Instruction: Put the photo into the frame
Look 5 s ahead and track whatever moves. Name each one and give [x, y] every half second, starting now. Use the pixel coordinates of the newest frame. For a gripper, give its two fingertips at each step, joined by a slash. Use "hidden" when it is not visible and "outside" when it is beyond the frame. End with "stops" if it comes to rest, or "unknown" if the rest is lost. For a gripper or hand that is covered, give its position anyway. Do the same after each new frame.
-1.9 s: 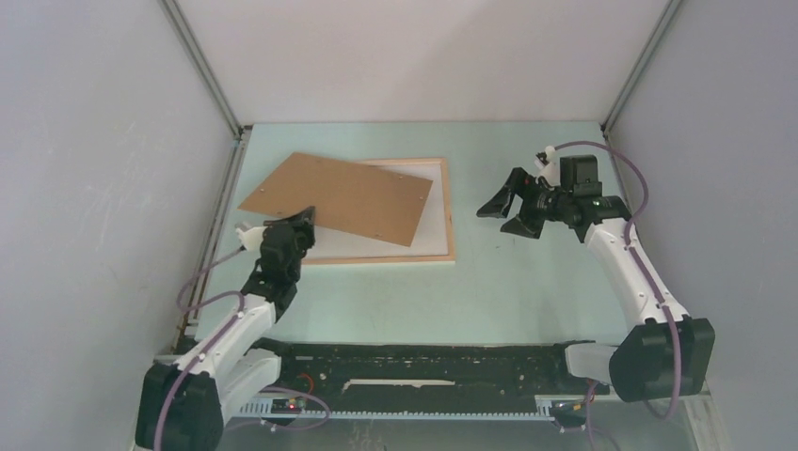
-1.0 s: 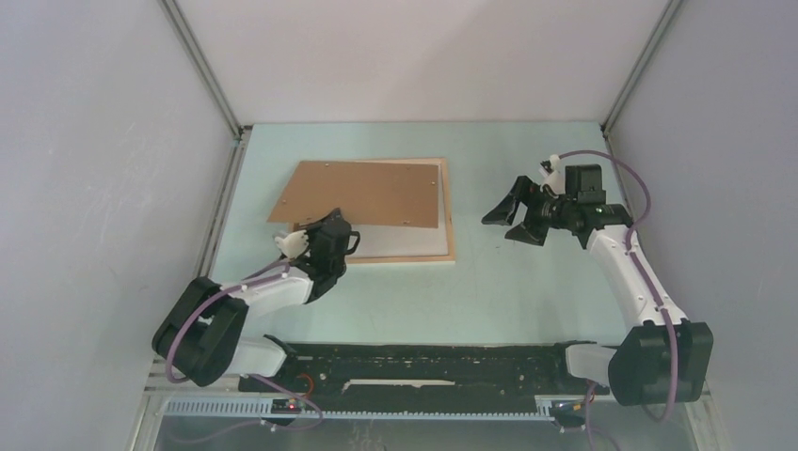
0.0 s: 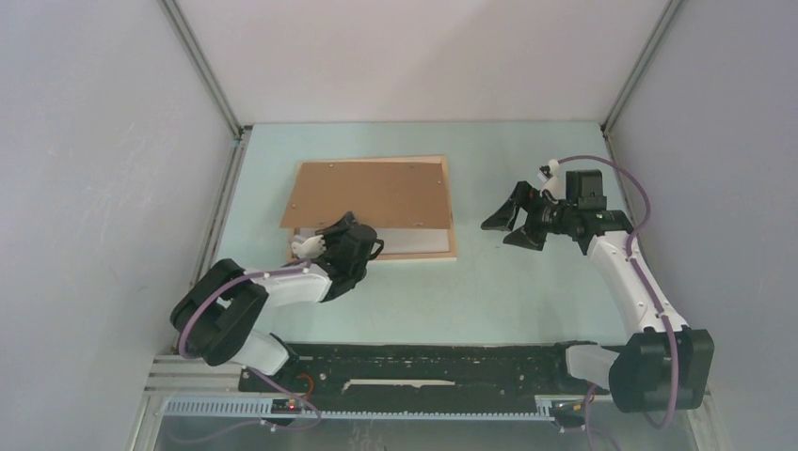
robot's left gripper: [348, 212]/[348, 212] [356, 218]/[351, 196] [360, 233]/[355, 204] [354, 244]/[349, 211] [354, 249]/[349, 216] [366, 243]/[362, 209] [339, 227]/[353, 195] [282, 238]/[304, 212] [283, 249]/[293, 241] stops
robot's right gripper: [484, 225]/[504, 239] [484, 224]/[503, 238] [478, 225]/[498, 237] [474, 225]/[494, 238] [474, 226]/[494, 238] [472, 225]/[492, 238] [463, 229]/[482, 240] [396, 243]/[418, 247] [351, 256]/[368, 254] [344, 257]/[358, 255] [341, 249]/[356, 248]

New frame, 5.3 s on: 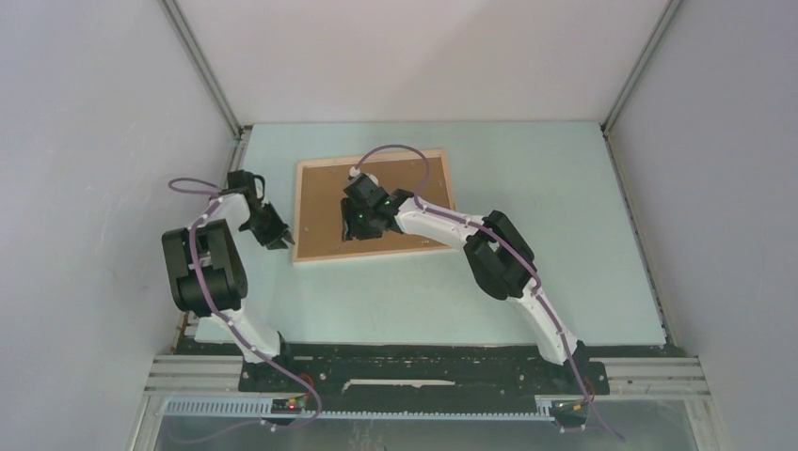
brown backing board: [374, 206] [374, 206] [374, 206] [375, 205] [375, 206] [375, 210] [374, 212] [374, 213] [376, 219] [379, 234] [378, 242]
light wooden picture frame: [374, 206] [374, 206] [374, 206] [375, 205] [375, 206] [375, 210] [374, 212] [374, 213] [376, 219] [379, 234] [378, 242]
robot's left gripper: [286, 247]/[292, 243] [277, 248]/[293, 237] [300, 262]/[315, 244] [306, 262]/[317, 244] [307, 260]/[318, 241] [305, 255]/[317, 235] [301, 260]/[318, 235] [317, 264]/[333, 239] [317, 259]/[332, 234] [314, 240]/[332, 217] [305, 249]/[328, 230]
robot's right gripper: [347, 236]/[363, 235] [380, 217]/[407, 212] [427, 224]/[452, 222] [447, 216]/[467, 218] [453, 224]/[457, 225] [419, 310]/[425, 309] [441, 203]/[463, 209] [452, 161]/[469, 170] [445, 183]/[454, 190] [444, 241]/[454, 247] [442, 255]/[456, 262]

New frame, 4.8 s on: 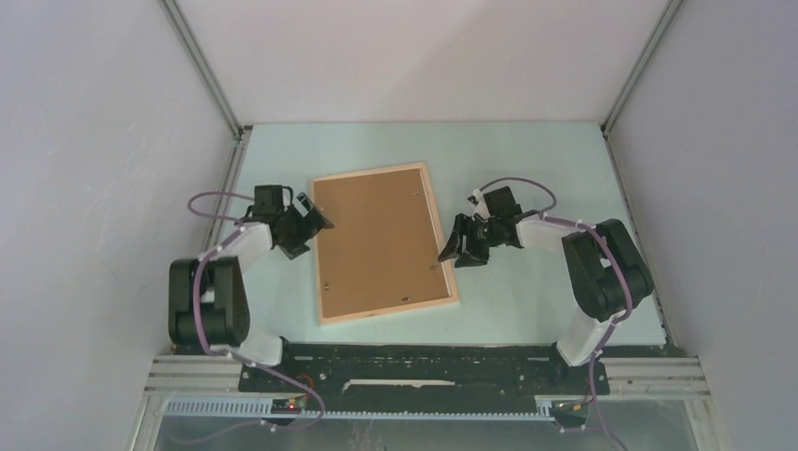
robot's left gripper: [309, 247]/[331, 226] [313, 268]/[338, 251] [320, 266]/[345, 250] [323, 265]/[349, 248] [308, 241]/[334, 224] [320, 251]/[339, 240] [321, 251]/[333, 245] stops

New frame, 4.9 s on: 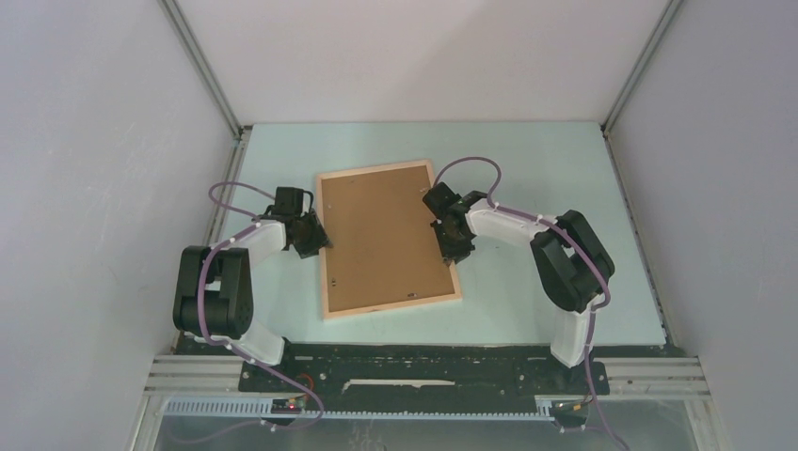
brown backing board: [383, 238] [383, 238] [387, 237] [394, 241] [403, 247] stops
light wooden picture frame: [383, 238] [383, 238] [387, 237] [394, 241] [403, 247] stops
robot's left gripper: [321, 251]/[331, 245] [321, 252]/[332, 246] [325, 254]/[337, 248] [330, 254]/[341, 249] [340, 253]/[351, 248] stops
robot's right gripper: [450, 263]/[455, 261] [442, 264]/[457, 260] [446, 244]/[466, 245] [449, 229]/[453, 229] [456, 244]/[471, 244] [444, 188]/[467, 193] [447, 195]/[468, 199] [448, 201]/[471, 204] [456, 202]/[468, 204] stops

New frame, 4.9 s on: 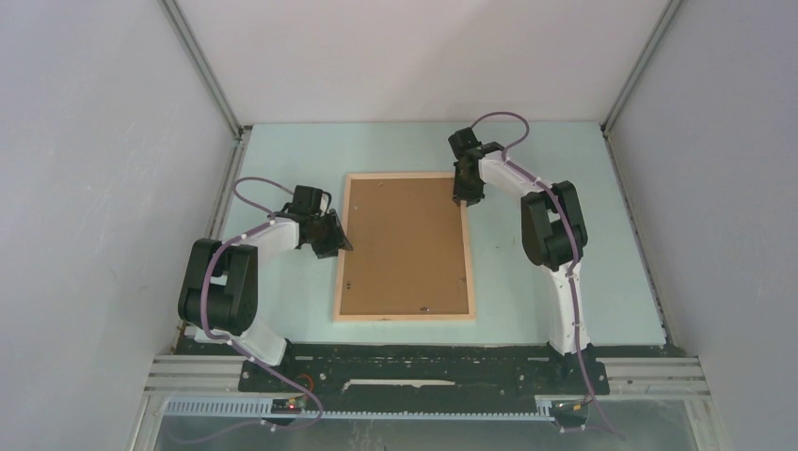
robot's left gripper: [341, 253]/[351, 248] [332, 256]/[355, 247] [333, 276]/[359, 270] [335, 288]/[357, 286] [340, 283]/[366, 280] [350, 280]/[362, 279] stops
robot's right gripper: [462, 203]/[469, 204] [457, 219]/[476, 221] [466, 226]/[471, 227] [479, 223]/[483, 224] stops

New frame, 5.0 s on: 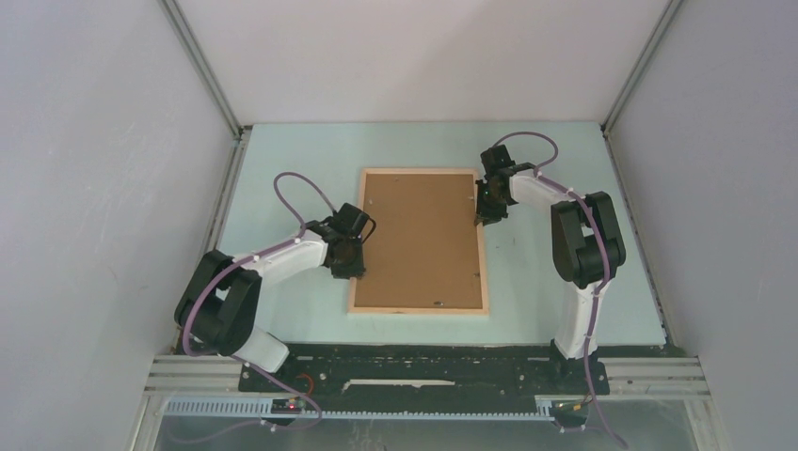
robot's left gripper: [352, 277]/[359, 276] [350, 276]/[361, 275] [350, 274]/[363, 273] [352, 274]/[361, 273] [346, 276]/[366, 274] [340, 279]/[361, 277] [346, 279]/[359, 278] [351, 278]/[357, 277] [349, 278]/[356, 276] [330, 253]/[358, 245] [345, 202]/[371, 195]

